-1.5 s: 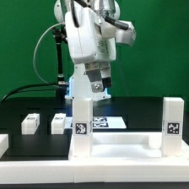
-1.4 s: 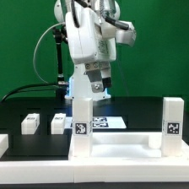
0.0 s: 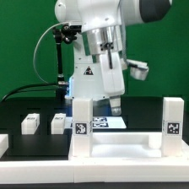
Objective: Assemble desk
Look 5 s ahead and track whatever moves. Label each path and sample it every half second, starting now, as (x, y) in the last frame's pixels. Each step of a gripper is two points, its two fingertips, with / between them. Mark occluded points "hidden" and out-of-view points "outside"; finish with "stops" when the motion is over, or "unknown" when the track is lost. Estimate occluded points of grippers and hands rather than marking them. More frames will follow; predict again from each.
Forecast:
white desk top: (128, 150) (128, 150) (128, 150) (128, 150) (128, 151) (120, 148) (110, 144) (111, 143) (116, 142) (118, 142) (114, 142)
white desk leg: (82, 127) (82, 127) (82, 127) (82, 127) (81, 128) (87, 127) (95, 126) (115, 125) (138, 125) (152, 122) (155, 118)
white desk leg: (172, 127) (172, 127) (172, 127) (172, 127) (172, 128) (163, 122) (153, 116) (145, 113) (139, 111) (127, 109) (107, 108)
robot gripper: (117, 116)/(117, 112) (121, 139)/(119, 132) (122, 143)/(120, 136) (122, 141)/(120, 137) (121, 140)/(120, 138) (106, 136)/(107, 135) (87, 131)/(90, 132) (83, 134)/(87, 135) (82, 139)/(88, 139) (82, 144)/(89, 143) (82, 147)/(88, 145)

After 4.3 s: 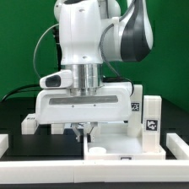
white desk top: (119, 142) (115, 142) (110, 141) (117, 145) (121, 146) (125, 147) (129, 148) (128, 151) stops
white desk leg: (152, 124) (154, 120) (154, 115) (157, 116) (157, 116) (158, 116) (159, 117) (159, 119) stops
white desk leg: (135, 110) (115, 109) (96, 108) (84, 113) (84, 114) (84, 115) (84, 117) (84, 119) stops
robot gripper: (82, 142)/(89, 142) (82, 146)/(88, 144) (82, 149)/(89, 146) (108, 157)/(112, 154) (115, 157)/(118, 154) (123, 157)/(124, 154) (128, 157)/(128, 154) (127, 160)/(126, 155) (120, 153)/(120, 145) (93, 127)/(100, 121) (64, 105)/(86, 104)

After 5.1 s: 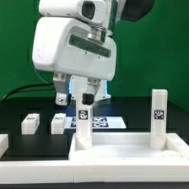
robot gripper: (64, 105)/(87, 105) (7, 86)/(45, 86) (0, 88)/(22, 88) (6, 95)/(31, 93) (12, 101)/(39, 98) (20, 106)/(49, 102) (27, 109)/(54, 106) (35, 115)/(60, 113) (39, 119)/(64, 117) (45, 123)/(68, 122) (48, 125)/(67, 124)

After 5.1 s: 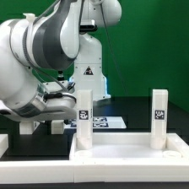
white desk leg: (58, 123) (61, 124) (63, 108) (79, 83) (98, 65) (106, 59) (119, 58) (150, 73) (172, 81) (167, 88) (164, 95)
robot gripper: (48, 126)/(67, 124) (51, 126)/(64, 124) (51, 109)/(63, 108) (66, 80)/(80, 79) (85, 57)/(101, 57) (92, 47)/(111, 45) (106, 42)/(128, 39) (138, 54)/(161, 52) (159, 62)/(183, 59) (156, 67)/(180, 67) (153, 74)/(177, 73)

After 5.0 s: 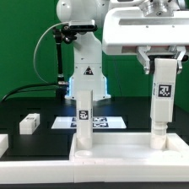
white desk leg: (164, 95) (175, 101) (171, 113) (176, 118) (176, 124) (176, 124) (176, 124) (176, 124) (176, 124) (173, 123) (171, 123)
robot gripper: (153, 74)/(177, 73) (164, 81)/(187, 81) (161, 93)/(184, 92) (166, 98)/(187, 98) (166, 104)/(187, 103) (164, 104)/(187, 104) (156, 104)/(187, 104) (152, 92)/(187, 92) (152, 89)/(187, 90) (147, 87)/(187, 89) (146, 90)/(187, 93)

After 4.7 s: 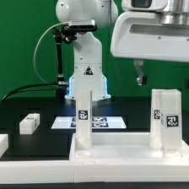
white desk top: (129, 150) (129, 150) (129, 150) (121, 149) (120, 149) (123, 149) (128, 150) stops
white desk leg: (159, 118) (159, 118) (159, 118) (154, 118) (155, 118) (158, 118) stops
white desk leg: (84, 119) (84, 119) (84, 119) (80, 118) (82, 117) (84, 117) (84, 118) stops
white desk leg: (172, 123) (170, 123) (169, 123) (168, 123) (165, 123) (164, 124) (170, 124) stops
robot gripper: (145, 85)/(186, 89) (148, 93)/(187, 97) (151, 101)/(187, 104) (158, 103)/(184, 107) (158, 104)/(176, 108) (157, 104)/(171, 109) (165, 103)/(174, 110) (170, 103)/(177, 110) (167, 103)/(179, 112) (157, 106)/(187, 109) (154, 107)/(187, 108)

